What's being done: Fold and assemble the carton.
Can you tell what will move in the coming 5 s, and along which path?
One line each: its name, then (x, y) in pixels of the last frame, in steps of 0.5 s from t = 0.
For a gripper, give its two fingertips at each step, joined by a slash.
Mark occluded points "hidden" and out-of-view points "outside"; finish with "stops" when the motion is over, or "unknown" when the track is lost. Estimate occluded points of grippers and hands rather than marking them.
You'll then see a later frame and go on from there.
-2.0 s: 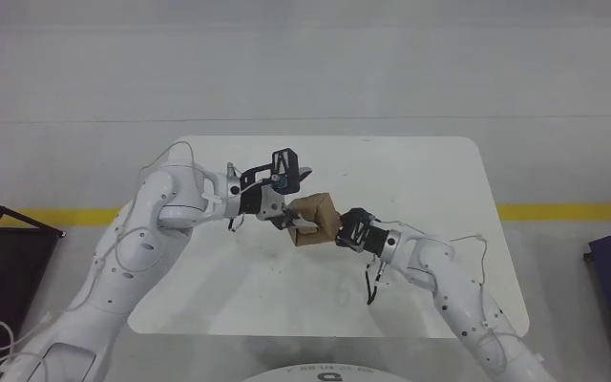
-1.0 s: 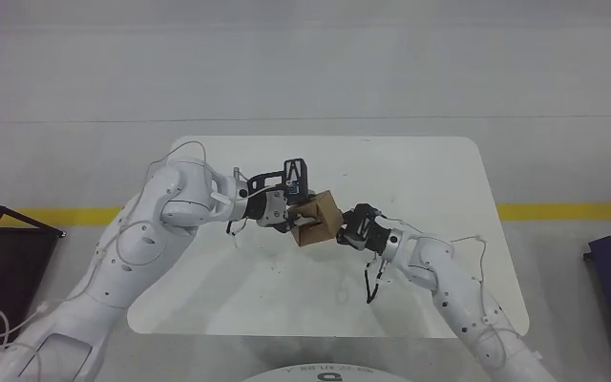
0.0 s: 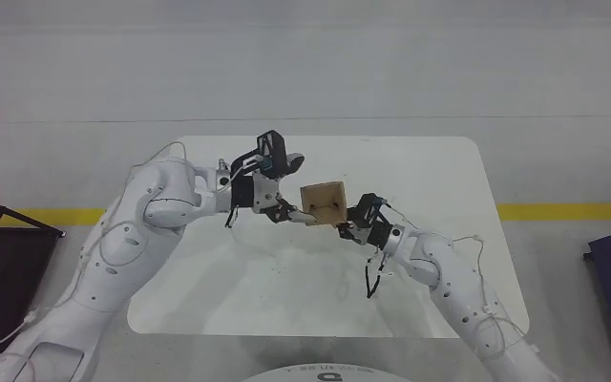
brown cardboard carton: (324, 204) (323, 204) (325, 205) (328, 204) (333, 195) (340, 186) (348, 187) (350, 198) (342, 219) (335, 241) (337, 238)
left gripper: (315, 219)/(304, 157) (313, 203)/(285, 159) (310, 195)/(280, 152) (303, 187)/(269, 145) (281, 184)/(243, 146) (279, 190)/(241, 152) (280, 194)/(242, 157) (283, 196)/(244, 159) (283, 196)/(245, 159) (283, 197)/(245, 159) (288, 202)/(253, 165)
right gripper: (322, 217)/(324, 213) (321, 217)/(323, 213) (321, 219)/(323, 215) (322, 220)/(324, 217) (323, 215)/(325, 216) (329, 202)/(330, 205) (339, 200)/(340, 203) (343, 202)/(344, 206) (331, 216)/(331, 222) (319, 229)/(319, 238) (345, 221)/(344, 230)

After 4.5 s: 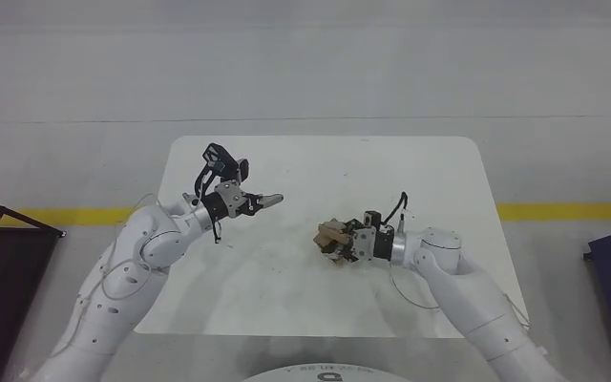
brown cardboard carton: (335, 241) (337, 238) (338, 236) (340, 233) (339, 232) (339, 231) (340, 229) (342, 231) (342, 234) (343, 236) (341, 247)
left gripper: (283, 197)/(245, 159) (288, 202)/(253, 165) (293, 208)/(260, 170) (299, 214)/(267, 175) (304, 214)/(274, 176) (309, 214)/(280, 177) (321, 226)/(292, 186) (325, 241)/(297, 199) (322, 238)/(294, 196) (318, 230)/(289, 190) (324, 250)/(297, 206)
right gripper: (319, 229)/(319, 238) (345, 221)/(344, 230) (372, 213)/(370, 222) (398, 205)/(395, 214) (379, 221)/(401, 212) (359, 236)/(406, 211) (358, 226)/(402, 203) (359, 220)/(404, 195) (358, 221)/(404, 197) (357, 224)/(402, 202) (346, 219)/(391, 192)

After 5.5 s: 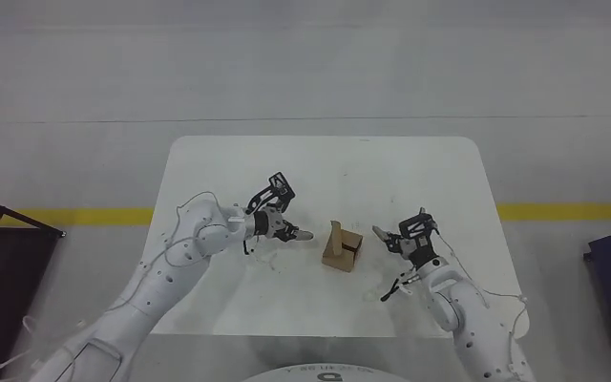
brown cardboard carton: (342, 247) (329, 250) (321, 253) (323, 253) (323, 254) (326, 254) (330, 254) (331, 254) (330, 254) (328, 252) (325, 249)
left gripper: (313, 236)/(286, 195) (307, 235)/(279, 194) (302, 239)/(276, 196) (310, 242)/(287, 198) (318, 244)/(296, 200) (319, 246)/(297, 203) (316, 245)/(294, 203) (319, 246)/(298, 204) (322, 247)/(302, 205) (322, 248)/(301, 207) (320, 248)/(298, 208)
right gripper: (372, 226)/(422, 208) (353, 235)/(400, 212) (344, 244)/(390, 216) (346, 248)/(391, 218) (342, 247)/(388, 216) (345, 245)/(391, 216) (353, 242)/(400, 218) (352, 244)/(399, 220) (350, 247)/(396, 223) (344, 245)/(389, 217) (345, 238)/(393, 211)

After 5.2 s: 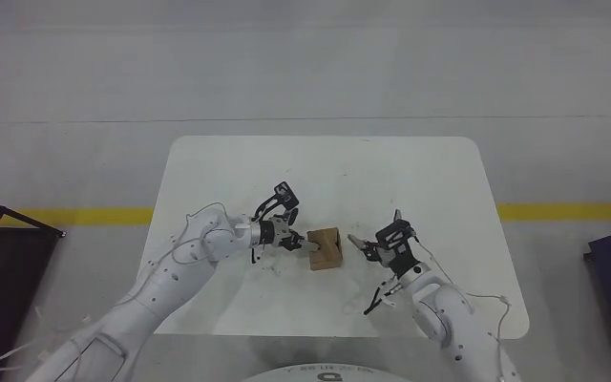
left gripper: (319, 247)/(297, 208) (320, 246)/(297, 208) (319, 247)/(297, 209) (319, 247)/(297, 208) (319, 246)/(297, 207) (318, 243)/(296, 205) (317, 239)/(294, 202) (311, 232)/(284, 197) (308, 234)/(282, 200) (306, 236)/(280, 203) (305, 237)/(279, 205)
right gripper: (347, 235)/(398, 210) (332, 248)/(377, 208) (331, 236)/(380, 203) (324, 235)/(371, 198) (323, 235)/(369, 198) (328, 231)/(374, 196) (338, 225)/(384, 195) (354, 220)/(404, 197) (346, 219)/(397, 192) (339, 217)/(390, 186) (333, 221)/(379, 188)

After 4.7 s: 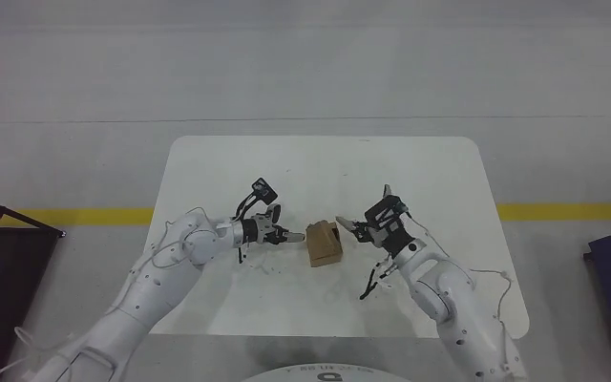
left gripper: (305, 237)/(279, 204) (305, 238)/(279, 205) (308, 231)/(282, 198) (317, 231)/(291, 193) (319, 233)/(294, 198) stops
right gripper: (336, 217)/(387, 184) (331, 224)/(373, 190) (330, 231)/(368, 194) (330, 232)/(366, 194) (334, 230)/(369, 193) (360, 221)/(410, 193) (341, 233)/(385, 198) (337, 235)/(379, 199) (335, 238)/(376, 201) stops

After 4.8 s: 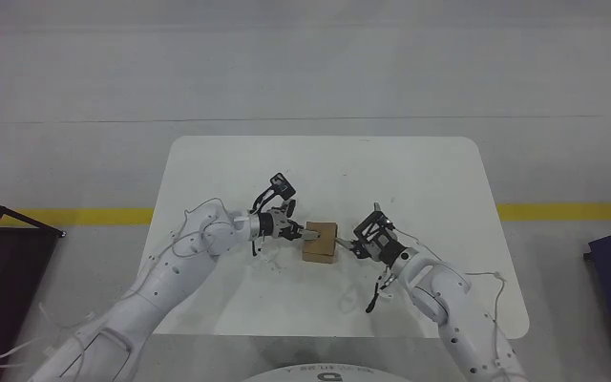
left gripper: (320, 235)/(294, 201) (319, 236)/(293, 201) (318, 237)/(292, 202) (317, 237)/(292, 202) (318, 237)/(292, 203) (318, 238)/(292, 203) (318, 235)/(292, 200) (300, 235)/(272, 203) (297, 243)/(270, 213) (304, 246)/(278, 216) (281, 224)/(250, 197)
right gripper: (335, 239)/(376, 202) (333, 240)/(373, 202) (332, 241)/(371, 203) (333, 236)/(373, 199) (334, 229)/(373, 193) (330, 238)/(367, 201) (334, 232)/(378, 200) (342, 226)/(389, 202) (342, 228)/(387, 206) (342, 226)/(388, 204) (335, 239)/(379, 216)

